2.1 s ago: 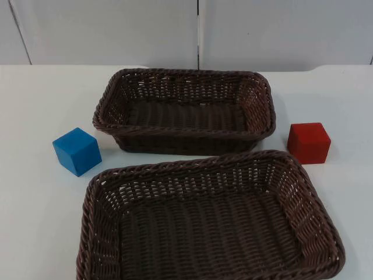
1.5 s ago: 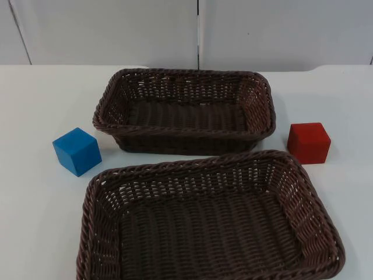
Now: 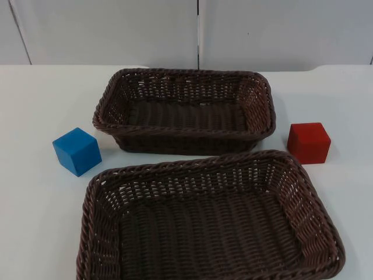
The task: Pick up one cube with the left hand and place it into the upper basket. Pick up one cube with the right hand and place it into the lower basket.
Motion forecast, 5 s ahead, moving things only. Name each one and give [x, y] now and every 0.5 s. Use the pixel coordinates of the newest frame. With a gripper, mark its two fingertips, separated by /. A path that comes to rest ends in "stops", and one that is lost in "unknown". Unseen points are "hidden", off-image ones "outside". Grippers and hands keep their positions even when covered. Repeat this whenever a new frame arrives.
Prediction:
robot's left gripper: outside outside outside outside/[26, 62] [20, 88]/[77, 90] [31, 114]/[84, 117] [33, 127]/[84, 132] [37, 135]/[84, 149] [52, 141]/[94, 155] [54, 151]/[95, 166] [56, 148]/[94, 168]

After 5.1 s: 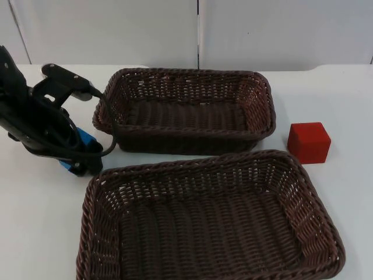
blue cube: [77, 152] [78, 151] [74, 134] [65, 69] [60, 41] [63, 39] [81, 36] [122, 22] [156, 66] [175, 101] [178, 109]
robot's left gripper: [56, 147]/[94, 168] [61, 150]/[88, 165] [62, 136]/[84, 147] [45, 59]/[70, 71] [40, 44]/[67, 56] [46, 44]/[74, 51] [63, 41]/[92, 44] [110, 16]/[138, 20] [148, 72]/[171, 74] [170, 102]/[191, 105] [168, 111]/[189, 114]

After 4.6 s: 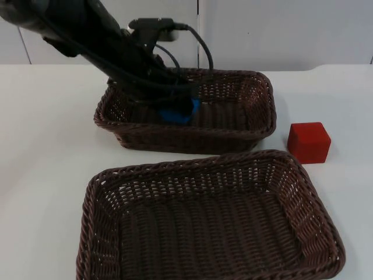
robot's left gripper: [169, 108]/[190, 111] [168, 111]/[189, 114] [165, 110]/[193, 114] [164, 74]/[198, 78] outside outside outside outside outside/[43, 20] outside outside

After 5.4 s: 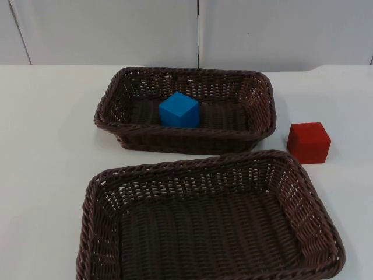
robot's right gripper: outside outside outside outside outside outside outside [352, 138]/outside [309, 136]/[356, 128] [297, 151]/[340, 143] [304, 153]/[328, 148]

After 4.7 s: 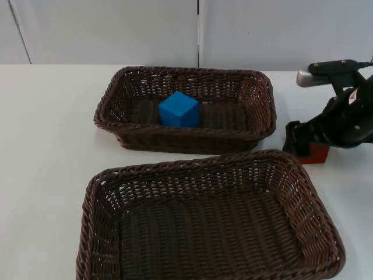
red cube: [309, 143] [313, 141] [333, 127] [336, 101] [339, 74] [343, 48] [279, 72] [234, 94] [224, 125] [221, 174] [219, 214]
robot's right gripper: [295, 155]/[338, 147] [304, 153]/[328, 149] [325, 138]/[350, 133] [358, 76]/outside [368, 56]/outside [336, 62]/[366, 57] [268, 86]/[297, 75] [223, 112]/[252, 96] [217, 145]/[244, 128] [213, 198]/[238, 180] [212, 234]/[234, 215]

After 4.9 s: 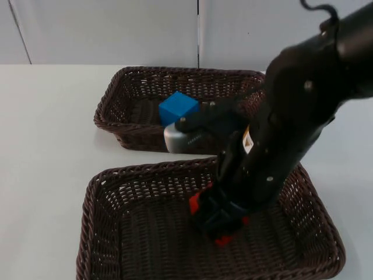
red cube: [219, 213] [220, 218] [222, 223] [223, 226] stops
robot's right gripper: [212, 230]/[235, 211] [211, 237]/[234, 218] [204, 242]/[239, 212] [195, 169]/[236, 142] [204, 85]/[251, 63] [229, 61]/[279, 39] [309, 68]/[355, 41] outside outside outside outside

